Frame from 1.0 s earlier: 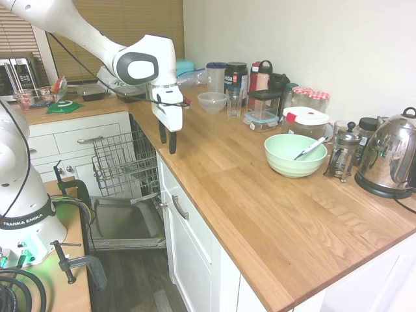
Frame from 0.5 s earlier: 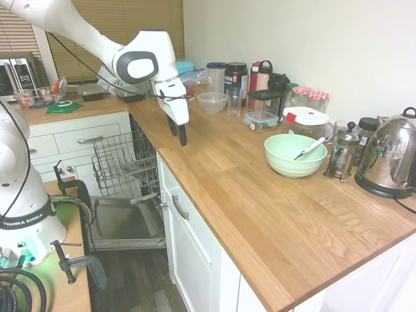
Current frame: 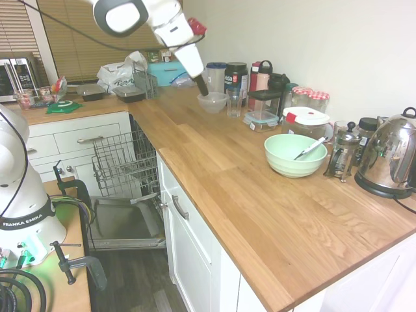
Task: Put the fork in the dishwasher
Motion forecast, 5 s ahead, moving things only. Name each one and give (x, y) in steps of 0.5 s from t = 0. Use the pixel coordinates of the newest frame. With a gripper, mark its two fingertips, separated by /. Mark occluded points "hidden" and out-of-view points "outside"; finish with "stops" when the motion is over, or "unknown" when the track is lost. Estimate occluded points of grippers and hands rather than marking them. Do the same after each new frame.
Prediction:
metal fork with white handle: (305, 153) (305, 153) (305, 153) (305, 153) (305, 153) (305, 153) (305, 148) (304, 129) (290, 107) (276, 89) (230, 100)
robot gripper with black fingers: (201, 90)/(205, 96) (259, 103)/(269, 113) (291, 124)/(304, 140) (298, 132)/(312, 147) (300, 147)/(309, 157) (303, 150)/(308, 157) (306, 147)/(309, 151) (306, 129)/(310, 131) (288, 108)/(294, 110) (271, 91)/(278, 93) (226, 99)/(231, 100)

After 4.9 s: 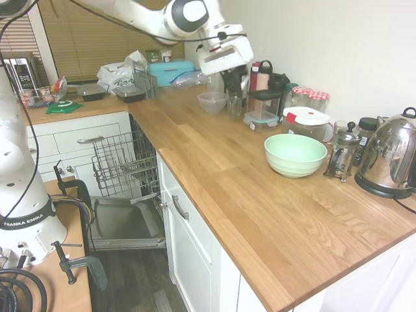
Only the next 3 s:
metal fork with white handle: (238, 97) (178, 117) (121, 136) (108, 145) (118, 147) (122, 151) (127, 154)
robot gripper with black fingers: (234, 96)/(239, 97) (177, 118)/(181, 117) (120, 140)/(124, 138) (106, 147)/(110, 146) (114, 146)/(119, 145) (118, 147)/(122, 145) (122, 147)/(126, 145)

